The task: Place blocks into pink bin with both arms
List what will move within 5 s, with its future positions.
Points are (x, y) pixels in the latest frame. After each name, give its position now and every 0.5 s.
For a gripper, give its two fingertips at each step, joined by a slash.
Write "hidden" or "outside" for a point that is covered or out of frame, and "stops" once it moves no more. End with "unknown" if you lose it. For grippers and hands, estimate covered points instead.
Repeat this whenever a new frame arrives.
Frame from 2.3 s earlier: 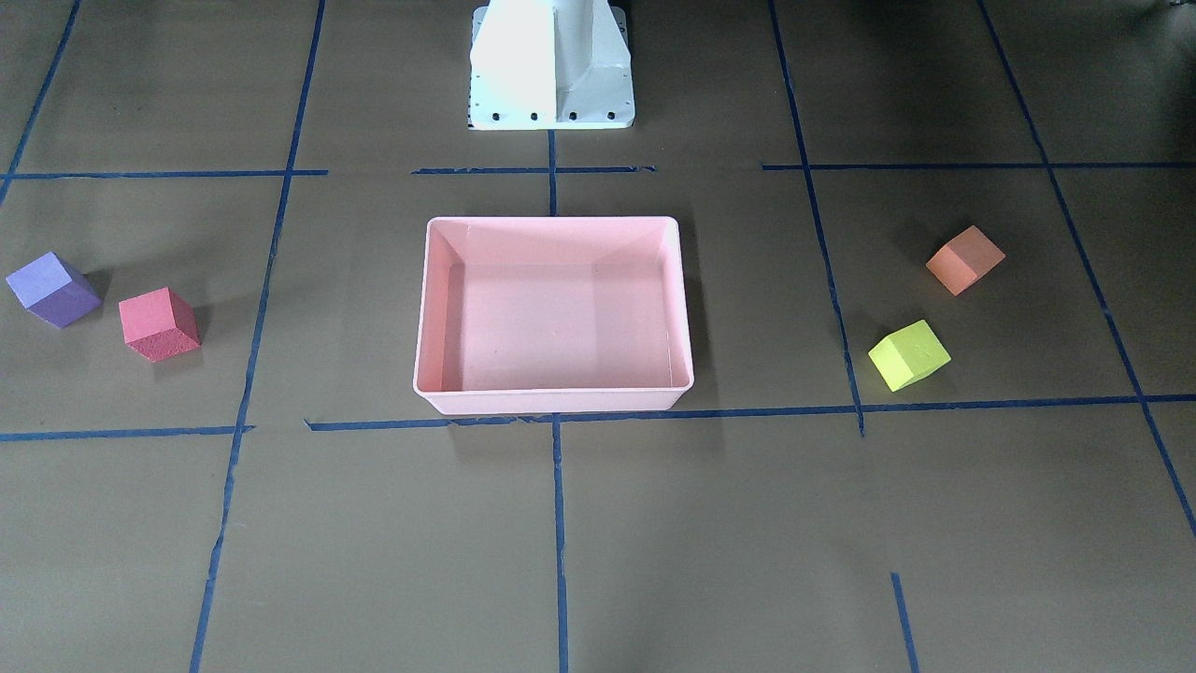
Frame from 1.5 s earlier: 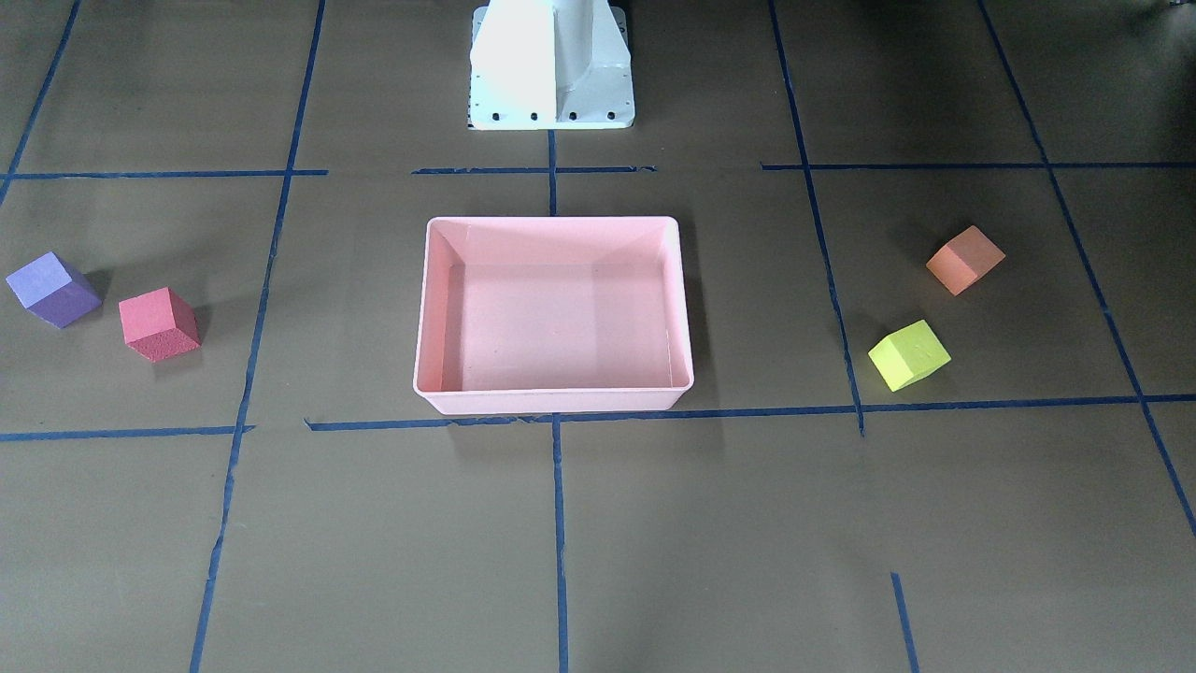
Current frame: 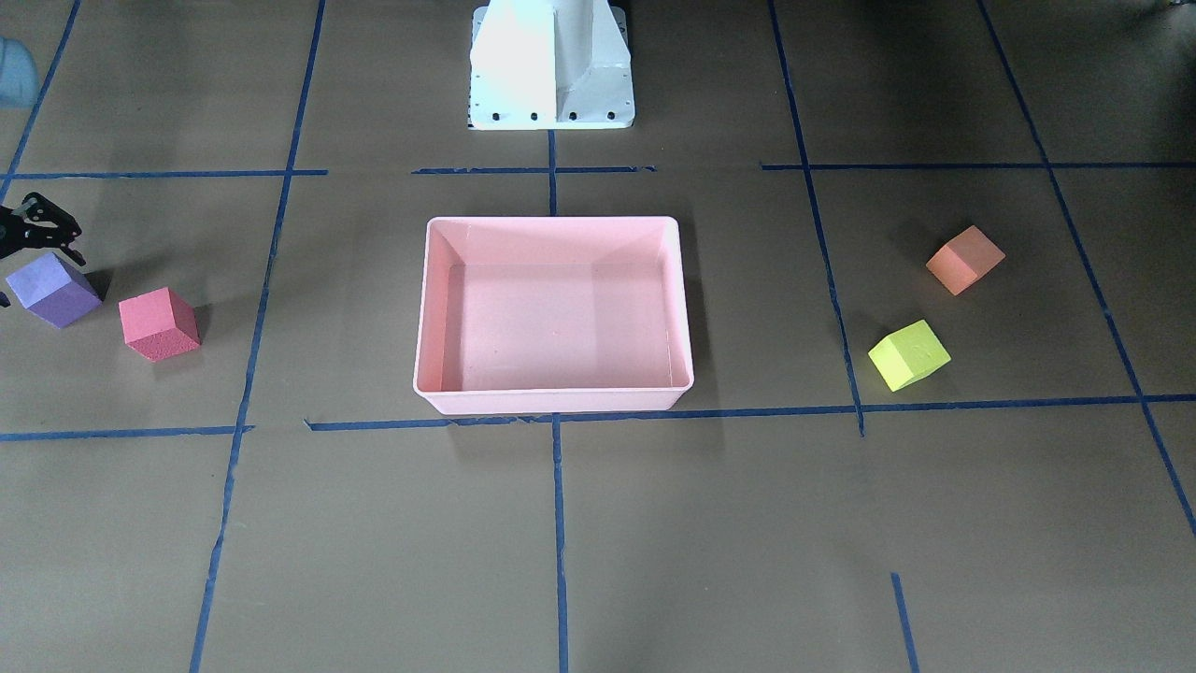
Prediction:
purple block: (54, 290) (54, 290) (70, 280) (116, 250) (193, 236) (331, 254) (468, 272) (542, 298) (573, 314) (583, 304) (587, 301)
robot's left gripper: outside outside outside outside outside/(1155, 223) (1104, 262)/(1046, 260) (1061, 259)/(1009, 268) (1062, 238)/(1013, 253) (1020, 232)/(976, 251) (999, 239)/(953, 259) (987, 258)/(946, 276)
robot's right gripper: (78, 264)/(8, 302) (73, 273)/(4, 310) (82, 273)/(25, 307) (127, 246)/(88, 272) (232, 205)/(192, 230) (408, 210)/(366, 229) (529, 259)/(484, 266) (561, 278)/(510, 280) (565, 252)/(495, 258) (498, 224)/(427, 229) (469, 218)/(397, 220)

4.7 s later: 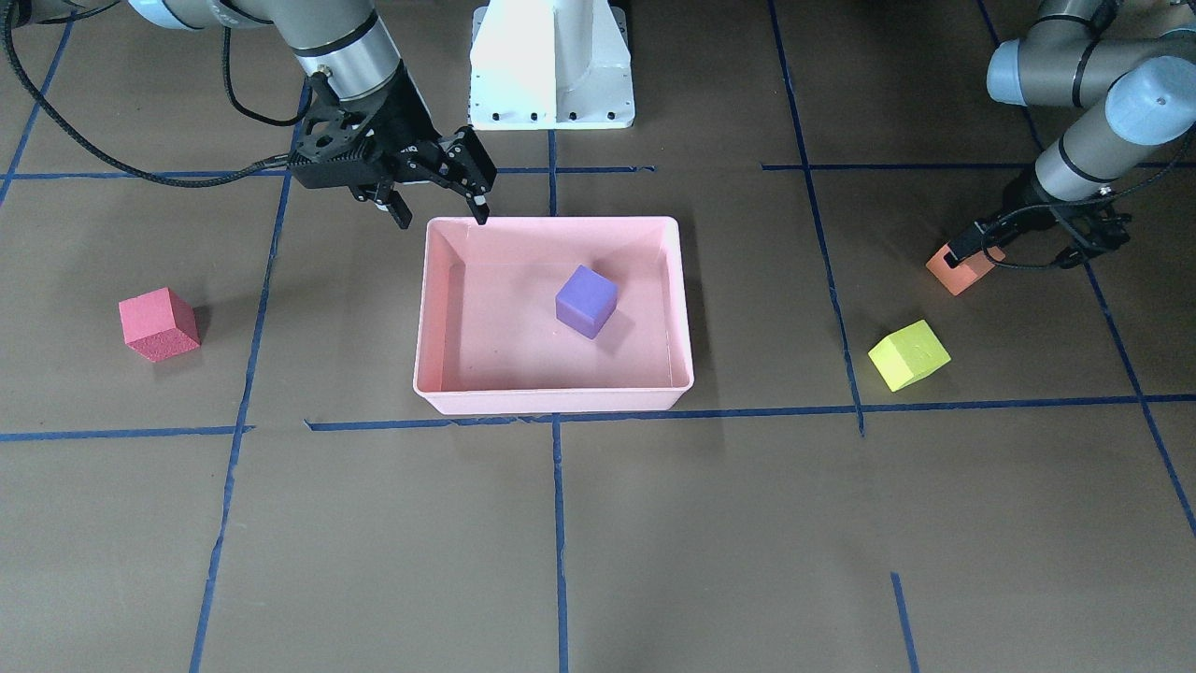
pinkish-red block: (159, 323) (159, 323) (159, 323) (159, 323) (159, 323) (159, 323) (159, 323) (164, 323) (172, 323) (217, 312) (337, 279)
orange block: (964, 260) (939, 258) (914, 256) (752, 266) (591, 277) (508, 279) (483, 322) (475, 336) stops
robot's left gripper: (994, 246)/(948, 265) (978, 262)/(947, 276) (928, 261)/(900, 270) (787, 275)/(761, 286) (612, 279)/(578, 290) (528, 282)/(493, 294) (525, 270)/(466, 288) (522, 263)/(463, 279) (537, 255)/(477, 269) (650, 260)/(593, 269) (809, 272)/(750, 277)
robot's right gripper: (483, 220)/(411, 224) (462, 218)/(390, 220) (380, 226)/(309, 219) (267, 258)/(187, 252) (162, 282)/(74, 283) (125, 311)/(36, 314) (131, 325)/(47, 342) (178, 312)/(102, 335) (197, 308)/(128, 331) (216, 297)/(170, 313) (364, 252)/(316, 265)

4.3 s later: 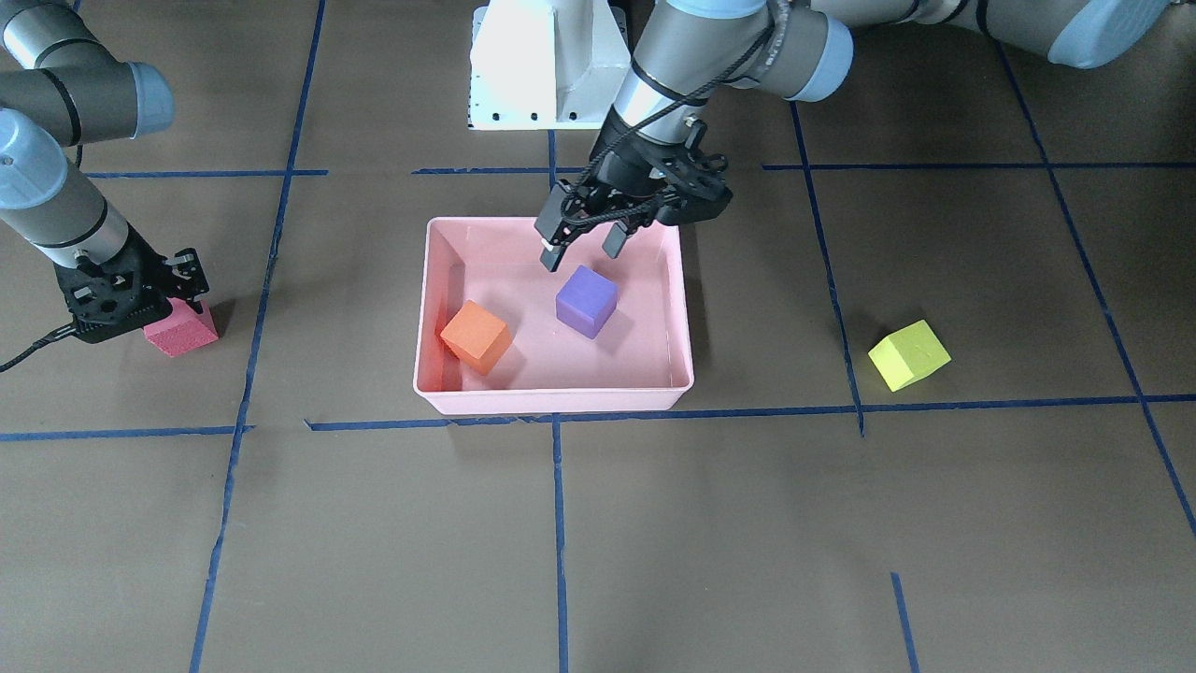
pinkish-red block: (177, 323) (297, 290) (417, 256) (503, 243) (521, 271) (533, 290) stops
yellow block: (908, 353) (908, 353) (908, 353) (908, 353) (908, 353) (909, 353) (913, 353) (877, 346) (822, 335) (765, 330) (706, 330)
robot's left gripper: (602, 258)/(544, 270) (754, 268)/(696, 273) (893, 274)/(832, 277) (933, 284)/(874, 296) (945, 299)/(889, 316) (941, 318)/(886, 337) (933, 332)/(878, 352) (924, 349)/(878, 366) (862, 333)/(832, 343) (697, 291)/(667, 300) (650, 304)/(619, 313)
robot's right gripper: (200, 308)/(152, 325) (303, 269)/(255, 283) (468, 231)/(423, 238) (530, 230)/(490, 233) (540, 239)/(494, 241) (519, 210)/(447, 216) (438, 198)/(365, 202) (429, 200)/(356, 204) (403, 212)/(330, 213) (345, 231)/(269, 233) (325, 236)/(249, 236)

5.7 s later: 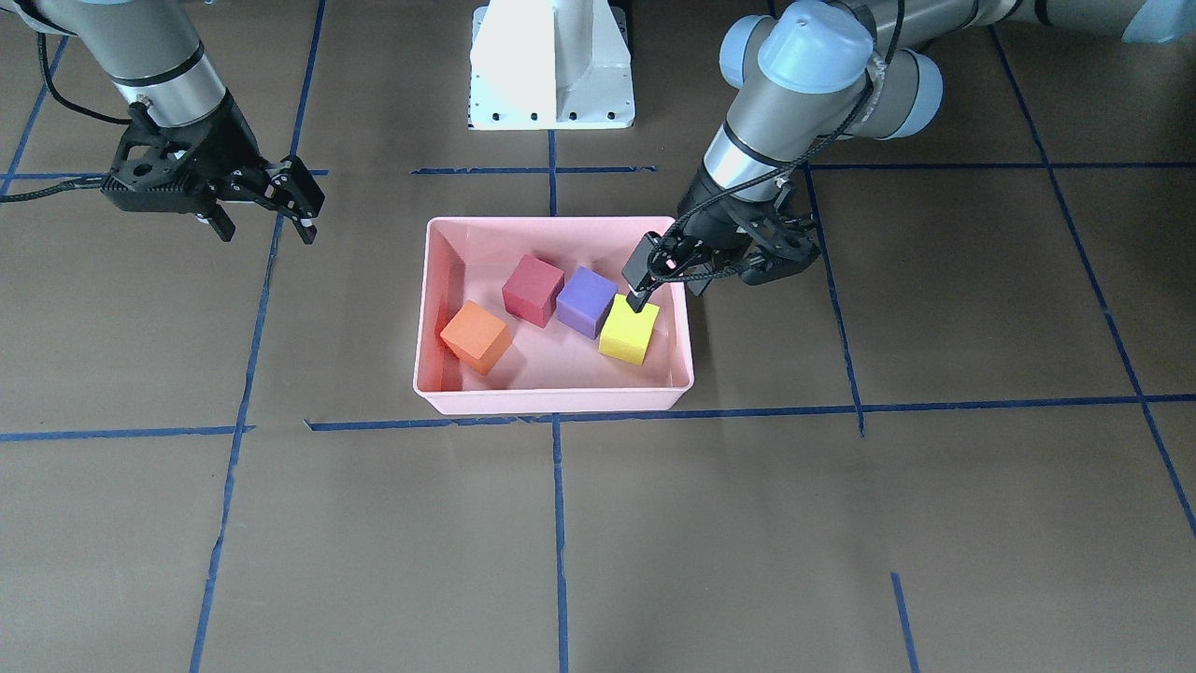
robot's left gripper: (689, 295)/(633, 310) (792, 271)/(734, 277) (993, 243)/(925, 242) (1182, 220)/(1105, 208) outside/(1187, 183) outside outside outside outside stops
robot's right gripper: (309, 240)/(234, 238) (250, 247)/(169, 249) (120, 250)/(32, 258) outside outside outside outside outside outside outside outside

